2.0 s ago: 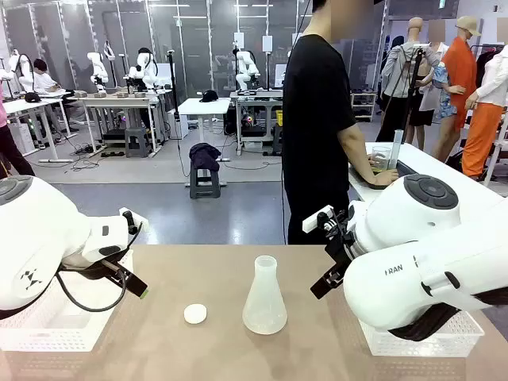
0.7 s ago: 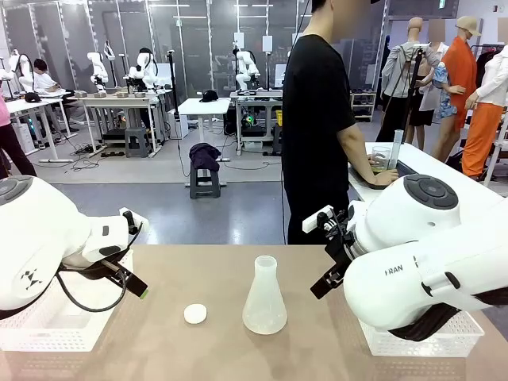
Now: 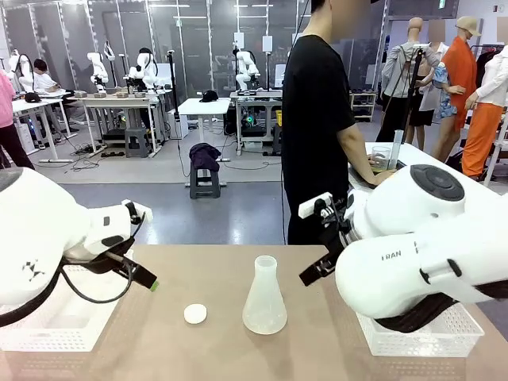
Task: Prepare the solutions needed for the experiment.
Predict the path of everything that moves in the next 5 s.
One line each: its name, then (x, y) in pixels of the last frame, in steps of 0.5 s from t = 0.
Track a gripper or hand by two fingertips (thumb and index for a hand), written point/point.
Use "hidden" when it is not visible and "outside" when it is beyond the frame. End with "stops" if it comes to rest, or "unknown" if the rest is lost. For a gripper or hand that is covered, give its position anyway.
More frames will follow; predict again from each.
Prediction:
plastic graduated cylinder: (395, 156) (395, 156) (395, 156) (395, 156) (392, 152) (353, 152) (295, 161) (267, 170) (240, 180) (219, 189) (205, 201)
clear measuring beaker with handle: (381, 160) (381, 160) (381, 160) (381, 160) (381, 158) (365, 151) (335, 158) (317, 170) (299, 182) (288, 195) (289, 201)
hand on the left: (395, 170)/(398, 176) (395, 170)/(398, 176) (395, 170)/(398, 176) (394, 169)/(398, 175) (391, 166)/(396, 172) (355, 163)/(354, 174) (299, 172)/(300, 184) (273, 180)/(271, 193) (247, 188)/(241, 203) (227, 197)/(220, 214) (214, 209)/(209, 226)
hand on the right: (373, 160)/(384, 156) (373, 160)/(384, 156) (373, 160)/(384, 156) (373, 160)/(385, 156) (372, 159)/(386, 156) (353, 152)/(374, 149) (322, 157)/(347, 158) (304, 171)/(331, 175) (286, 185)/(314, 191) (274, 197)/(304, 206) (271, 197)/(304, 206)
robot's left gripper: (155, 290)/(128, 274) (155, 248)/(129, 244) (145, 226)/(129, 247) (132, 201)/(127, 236) stops
robot's right gripper: (337, 266)/(308, 283) (318, 239)/(285, 241) (306, 225)/(286, 205) (304, 226)/(290, 198) (312, 230)/(286, 224) (363, 237)/(343, 260) (429, 194)/(416, 227) (426, 196)/(413, 229) (422, 210)/(416, 242) (406, 226)/(413, 255) (403, 246)/(411, 272)

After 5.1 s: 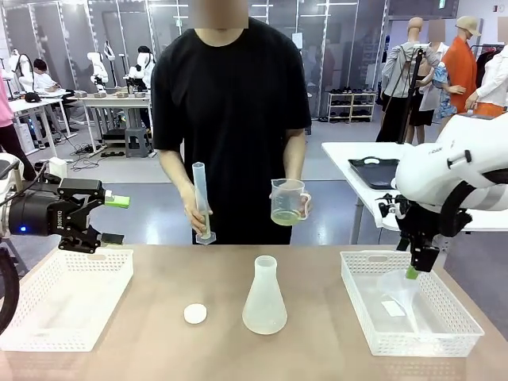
translucent plastic funnel: (401, 297) (401, 297) (401, 297) (400, 296) (399, 291) (400, 276) (406, 237) (417, 198) (415, 200) (380, 187) (324, 178)
plastic graduated cylinder: (202, 204) (206, 205) (206, 205) (218, 207) (221, 211) (214, 211) (217, 209) (215, 209) (214, 210) stops
hand on the left: (211, 212)/(206, 229) (215, 213)/(211, 230) (217, 211)/(212, 229) (227, 208)/(223, 229) (230, 212)/(224, 232) (224, 213)/(220, 232) (226, 210)/(223, 230) (225, 210)/(221, 229) (223, 212)/(221, 231) stops
robot's right gripper: (402, 251)/(410, 277) (399, 268)/(409, 291) (400, 279)/(410, 296) (402, 285)/(406, 291) (403, 285)/(405, 288) (403, 277)/(404, 278) (408, 239)/(408, 240) (420, 202)/(420, 204) (419, 203)/(419, 205) (396, 196)/(396, 198) (315, 173)/(316, 175)

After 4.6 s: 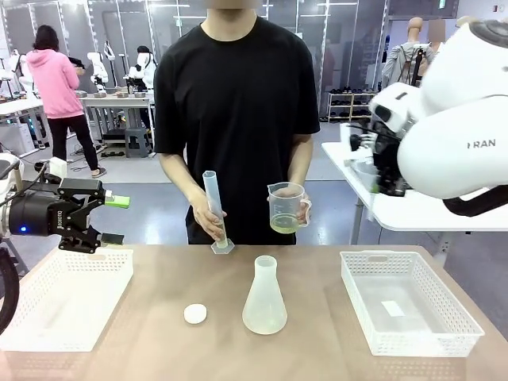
translucent plastic funnel: (371, 183) (312, 177) (265, 174) (266, 184) (268, 194) (267, 208) (264, 222) (264, 235) (264, 248) (264, 258) (264, 258)
robot's right gripper: (380, 190)/(380, 192) (301, 173)/(302, 176) (271, 180)/(272, 183) (272, 181)/(273, 184) (275, 196)/(276, 199) (274, 215)/(276, 218) (270, 227)/(271, 230) (268, 234)/(269, 236) (270, 241)/(272, 247) stops

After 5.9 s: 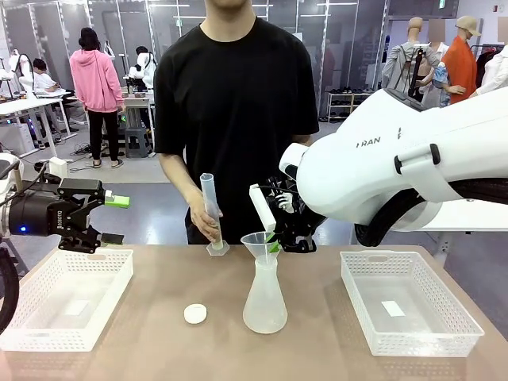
clear measuring beaker with handle: (288, 209) (291, 208) (299, 206) (311, 207) (314, 214) (314, 217) (314, 217) (313, 215) (311, 213) (308, 212) (304, 210)
hand on the left: (221, 214)/(218, 233) (223, 214)/(220, 233) (219, 215)/(215, 232) (212, 215)/(209, 231) (210, 213)/(212, 231) (209, 211)/(212, 231) (209, 208)/(211, 228) (209, 206)/(211, 226) (209, 204)/(211, 224) (210, 201)/(212, 220) (212, 200)/(214, 220)
hand on the right: (270, 198)/(304, 210) (272, 197)/(306, 208) (279, 196)/(317, 207) (288, 204)/(331, 206) (292, 220)/(329, 207) (293, 225)/(325, 210) (292, 225)/(321, 210) (292, 224)/(317, 207) (293, 223)/(312, 205) (293, 225)/(304, 200) (292, 225)/(299, 199)
robot's right gripper: (270, 242)/(273, 249) (275, 220)/(278, 227) (330, 223)/(330, 229) (354, 205)/(351, 209) (346, 215)/(343, 218) (364, 219)/(355, 207) (368, 232)/(361, 201) (363, 231)/(360, 192) stops

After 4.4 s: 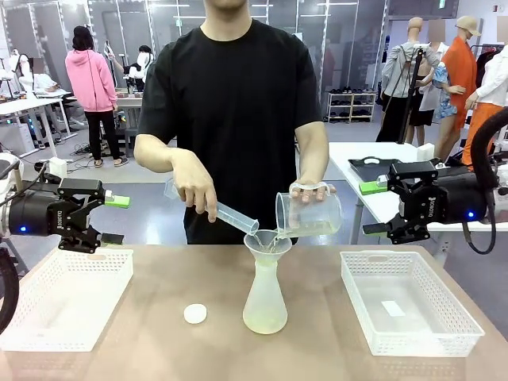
plastic graduated cylinder: (212, 208) (213, 205) (217, 211) (219, 213) (206, 211) (201, 209) (213, 207) (258, 193) (322, 200) (361, 238) (365, 244)
clear measuring beaker with handle: (309, 212) (303, 210) (307, 211) (306, 210) (298, 209) (289, 198) (293, 197) (340, 205) (390, 230) (404, 257) (401, 263)
hand on the left: (210, 202)/(212, 221) (211, 199)/(214, 219) (216, 204)/(217, 224) (220, 208)/(221, 227) (216, 210)/(214, 229) (209, 209)/(206, 224) (217, 207)/(219, 221) (264, 194)/(269, 209) (328, 197)/(333, 212) (354, 222)/(357, 236) (330, 223)/(334, 235)
hand on the right: (293, 225)/(306, 201) (293, 225)/(295, 198) (287, 221)/(312, 200) (283, 209)/(323, 208) (278, 196)/(314, 213) (269, 187)/(306, 202) (273, 187)/(309, 198) (321, 194)/(356, 204) (369, 217)/(406, 221) (381, 236)/(416, 237) (382, 226)/(405, 229)
robot's right gripper: (363, 229)/(360, 190) (363, 229)/(360, 190) (363, 229)/(360, 190) (363, 229)/(360, 190) (363, 229)/(360, 190) (363, 229)/(360, 190) (358, 227)/(348, 192) (346, 212)/(322, 190) (327, 207)/(297, 189) (329, 207)/(300, 188) (316, 225)/(287, 209)

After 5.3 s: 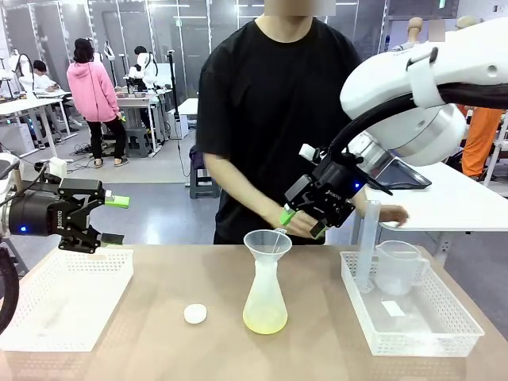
translucent plastic funnel: (267, 256) (267, 256) (267, 256) (267, 256) (267, 256) (266, 255) (266, 247) (273, 220) (283, 202) (322, 209) (368, 223)
hand on the left: (316, 223)/(321, 235) (217, 215)/(210, 228) (176, 241)/(171, 252) (183, 242)/(179, 253) (190, 243)/(186, 254) (194, 242)/(189, 254) (198, 241)/(192, 253) (199, 241)/(194, 253) (200, 241)/(195, 252) (207, 232)/(204, 243) (216, 221)/(217, 231)
hand on the right: (383, 220)/(399, 225) (293, 234)/(296, 240) (287, 235)/(294, 242) (290, 235)/(296, 242) (293, 236)/(299, 243) (296, 237)/(302, 245) (298, 240)/(306, 248) (300, 241)/(308, 249) (301, 242)/(309, 250) (306, 242)/(313, 250) (314, 242)/(319, 251)
robot's right gripper: (312, 236)/(283, 222) (304, 244)/(276, 231) (296, 251)/(271, 239) (286, 253)/(274, 247) (278, 252)/(278, 252) (277, 253)/(276, 252) (279, 244)/(278, 243) (286, 221)/(285, 221) (297, 197)/(296, 196) (329, 207)/(328, 206) (402, 234)/(401, 233)

